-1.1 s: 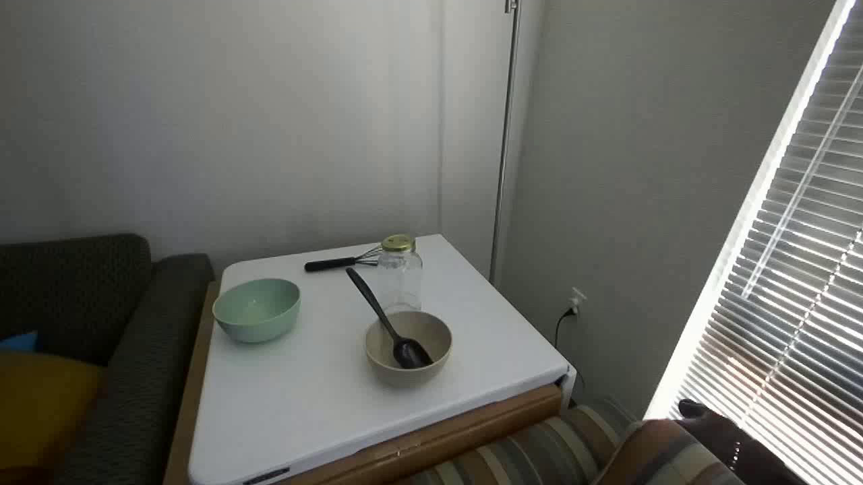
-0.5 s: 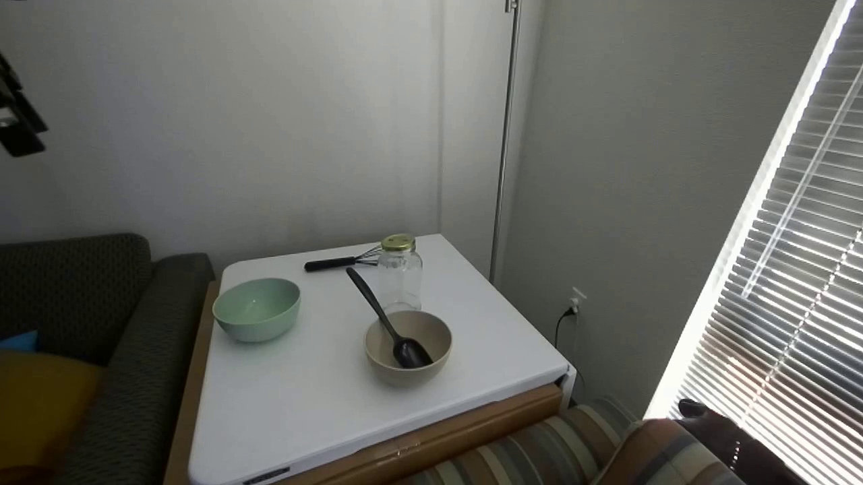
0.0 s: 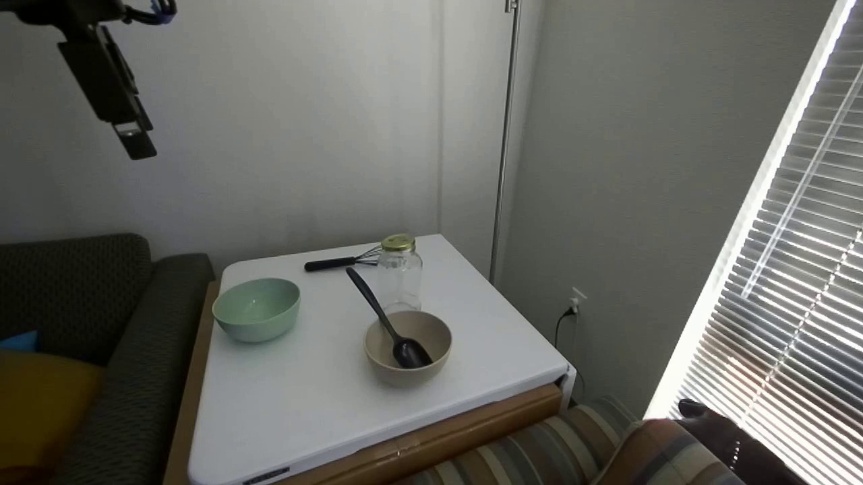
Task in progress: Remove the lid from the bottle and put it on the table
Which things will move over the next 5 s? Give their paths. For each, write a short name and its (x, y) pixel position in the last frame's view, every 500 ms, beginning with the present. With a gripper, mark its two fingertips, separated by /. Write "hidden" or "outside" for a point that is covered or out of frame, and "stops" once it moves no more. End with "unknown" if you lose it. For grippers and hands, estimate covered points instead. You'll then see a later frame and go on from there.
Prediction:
gold jar lid: (398, 243) (398, 243) (398, 243) (398, 243) (398, 243) (398, 243) (398, 243) (398, 243) (398, 243) (398, 235) (390, 210)
gripper: (152, 152)/(147, 129) (150, 151)/(146, 128) (182, 152)/(181, 128) (288, 169)/(283, 147) (356, 191)/(352, 172) (393, 207)/(397, 187) (397, 235)/(408, 214) (394, 250)/(413, 230) (392, 257)/(414, 239) (394, 250)/(411, 235) (388, 228)/(402, 212)

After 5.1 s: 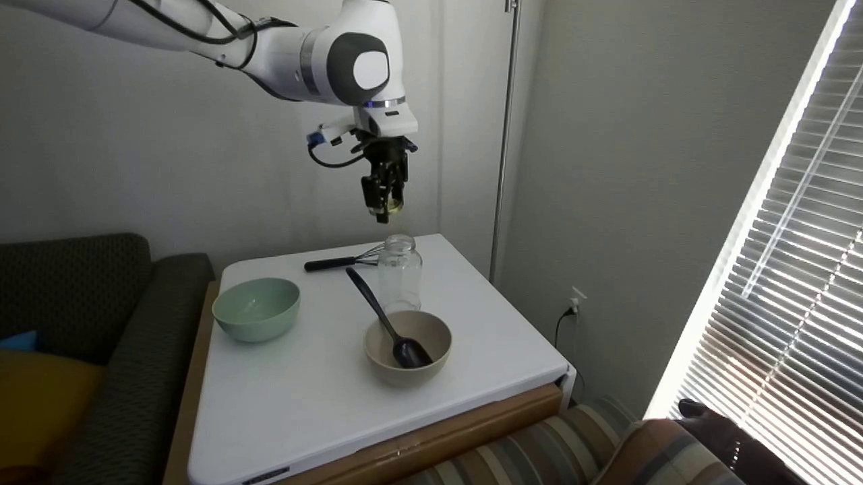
gold jar lid: (388, 206) (362, 191) (335, 176) (327, 190) (324, 241) (321, 300) (318, 358) (319, 362) stops
gripper: (386, 222)/(398, 206) (348, 187)/(358, 172) (332, 186)/(344, 170) (324, 210)/(340, 192) (314, 236)/(333, 220) (300, 304)/(330, 286) (302, 375)/(342, 358) (293, 381)/(332, 366) (304, 374)/(342, 366) (299, 361)/(350, 354) (295, 313)/(345, 299)

